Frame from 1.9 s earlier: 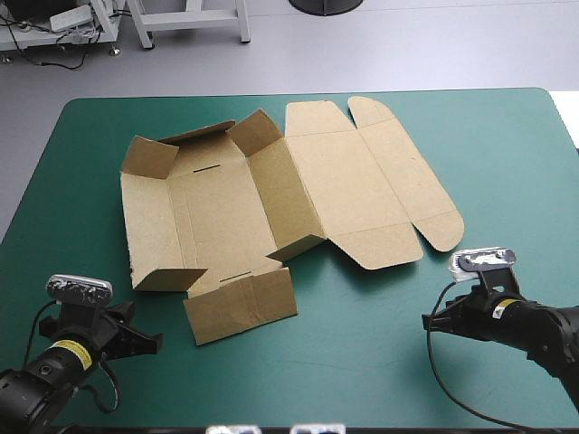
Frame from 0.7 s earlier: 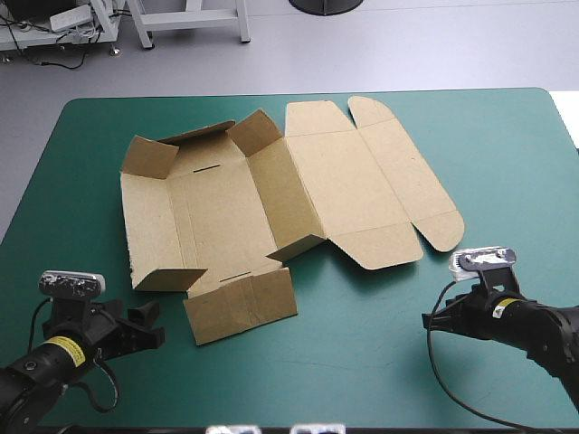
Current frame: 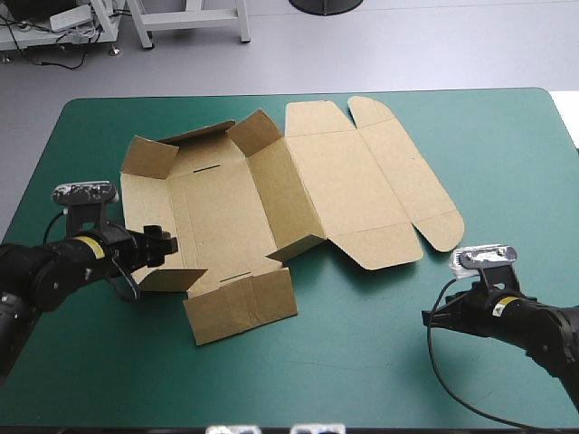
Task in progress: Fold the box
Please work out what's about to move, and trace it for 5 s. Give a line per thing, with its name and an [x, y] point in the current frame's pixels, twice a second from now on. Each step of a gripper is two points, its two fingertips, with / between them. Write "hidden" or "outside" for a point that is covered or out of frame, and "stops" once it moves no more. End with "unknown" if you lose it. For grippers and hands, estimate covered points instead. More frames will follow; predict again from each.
brown cardboard box: [280, 204] [280, 204] [280, 204] [280, 204] [281, 204] [282, 204] [286, 207] [309, 253] [280, 284] [302, 289] [315, 289]
left gripper: [157, 229]/[166, 255] [139, 226]/[113, 249] [145, 232]/[119, 255] [163, 256]/[136, 276] [166, 258]/[148, 272] [166, 257]/[158, 264] [163, 254]/[160, 259] [174, 238]/[169, 243] [171, 232]/[167, 233] [184, 207]/[179, 203] [206, 204]/[202, 200]
right gripper: [432, 319]/[453, 296] [432, 319]/[453, 296] [432, 319]/[453, 296] [432, 319]/[453, 296] [432, 321]/[453, 297] [432, 322]/[453, 299] [432, 323]/[453, 299] [432, 324]/[453, 302] [432, 325]/[452, 304] [432, 325]/[451, 306] [433, 314]/[439, 306]

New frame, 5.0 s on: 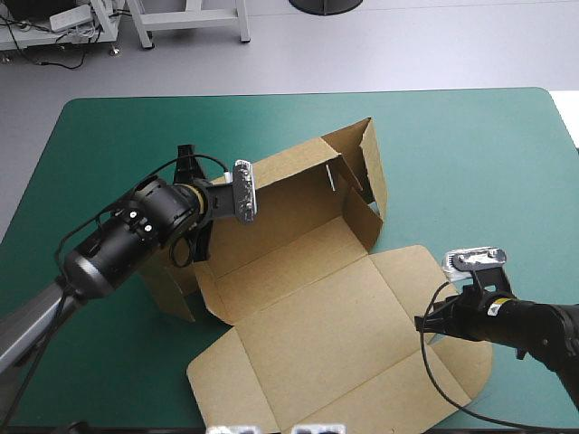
brown cardboard box: [316, 289] [310, 293] [289, 297] stops
left gripper: [207, 204]/[204, 200] [214, 215]/[211, 211] [223, 201]/[222, 195] stops
right gripper: [433, 313]/[438, 307] [419, 273]/[424, 267] [409, 267]/[414, 261] [396, 190]/[400, 186] [384, 134]/[388, 130] [380, 144]/[384, 141] [376, 155]/[380, 152] [371, 165]/[375, 163] [366, 175]/[369, 173] [365, 183]/[368, 180] [376, 204]/[379, 199]

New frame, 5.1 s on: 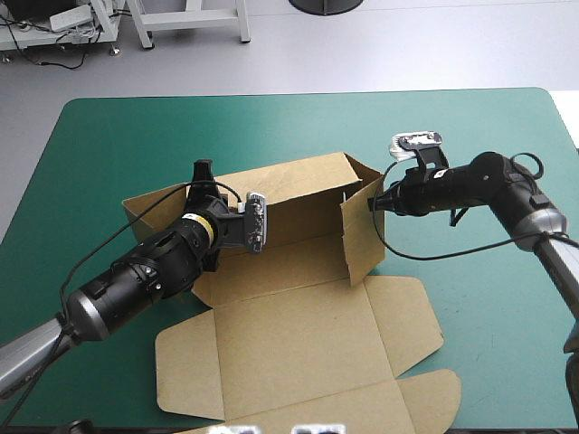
brown cardboard box: [289, 298] [288, 298] [288, 298] [289, 298] [288, 297] [293, 292] stops
left gripper: [225, 202]/[223, 196] [225, 202]/[223, 196] [225, 202]/[223, 196] [225, 202]/[223, 196] [226, 199]/[223, 193] [226, 195]/[223, 190] [226, 193]/[223, 187] [227, 200]/[222, 185] [231, 227]/[218, 183] [238, 252]/[226, 205] [247, 270]/[237, 214]
right gripper: [378, 207]/[381, 203] [373, 215]/[376, 210] [368, 222]/[370, 217] [357, 231]/[358, 226] [345, 230]/[346, 226] [339, 222]/[353, 212] [336, 215]/[359, 201] [340, 214]/[358, 202] [344, 212]/[355, 204] stops

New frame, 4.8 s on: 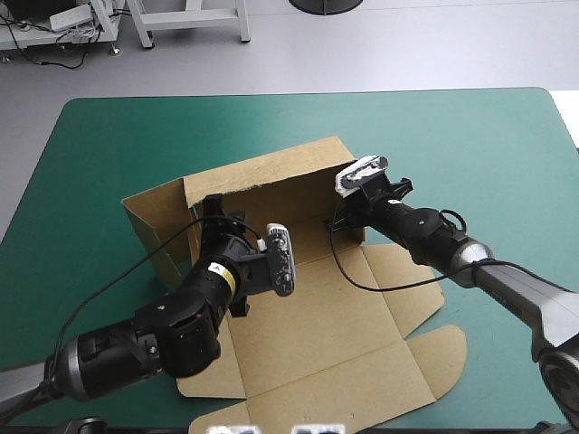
brown cardboard box: [295, 289] [295, 289] [295, 289] [292, 291] [293, 297] [304, 307] [312, 308] [316, 304] [321, 300] stops
left gripper: [242, 267]/[231, 217] [252, 275]/[246, 211] [257, 277]/[255, 199] [154, 168]/[132, 120] [90, 152]/[69, 139] [81, 184]/[67, 164] [90, 187]/[78, 168] [96, 188]/[85, 169] stops
right gripper: [345, 211]/[354, 204] [345, 211]/[354, 204] [345, 211]/[354, 204] [343, 211]/[352, 205] [344, 216]/[353, 211] [355, 224]/[364, 220] [361, 219]/[370, 216] [363, 215]/[373, 211] [360, 203]/[388, 196] [362, 213]/[393, 202] [367, 219]/[383, 213]

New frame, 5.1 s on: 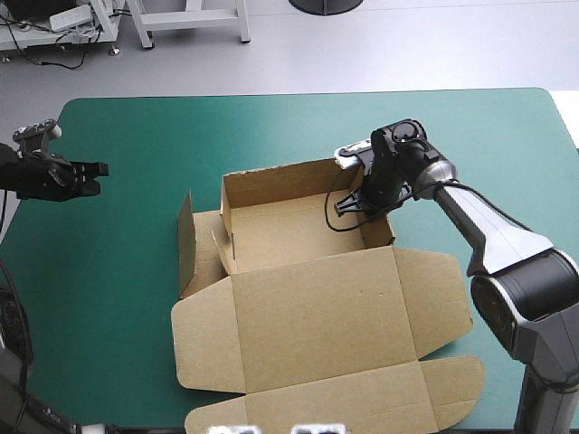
brown cardboard box: [323, 300] [345, 276] [350, 247] [355, 219] [359, 195] [355, 220] [358, 226] [361, 226] [357, 229] [347, 236] [339, 240]
left gripper: [100, 189]/[88, 170] [105, 185]/[96, 169] [141, 176]/[134, 165] [177, 167]/[173, 161] [211, 159]/[208, 157] [215, 152]/[213, 150] [234, 161]/[232, 159] [240, 164]/[238, 161] [244, 165]/[242, 161] [244, 165]/[242, 161] [251, 165]/[249, 160]
right gripper: [368, 219]/[379, 215] [380, 177]/[390, 173] [398, 155]/[408, 152] [416, 133]/[426, 130] [431, 115]/[441, 112] [420, 135]/[431, 132] [419, 140]/[430, 137] [421, 140]/[431, 137] [416, 142]/[427, 139] [405, 147]/[415, 145] [392, 150]/[403, 147]

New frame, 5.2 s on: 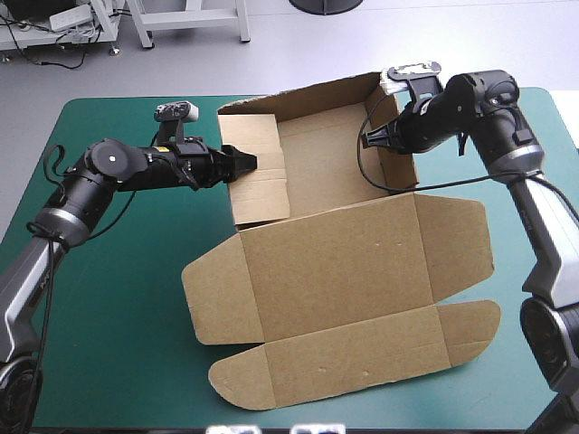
brown cardboard box: [336, 240] [321, 241] [328, 232] [318, 240] [283, 241] [276, 259] [280, 270] [284, 279] [289, 288] stops
left gripper: [256, 165]/[254, 159] [235, 174]/[227, 151] [242, 160]/[221, 156] [235, 167]/[218, 165] [212, 160]/[196, 158] [207, 171]/[190, 168] [211, 182]/[196, 180] [216, 193]/[203, 191] [222, 203]/[208, 201] [230, 209]/[205, 205] [238, 214]/[203, 208]
right gripper: [387, 150]/[398, 147] [372, 152]/[382, 149] [382, 148]/[393, 145] [376, 157]/[386, 154] [352, 168]/[363, 167] [349, 181]/[359, 179] [350, 189]/[361, 187] [352, 196]/[363, 194] [353, 203]/[365, 201] [348, 208]/[370, 203] [343, 213]/[375, 206]

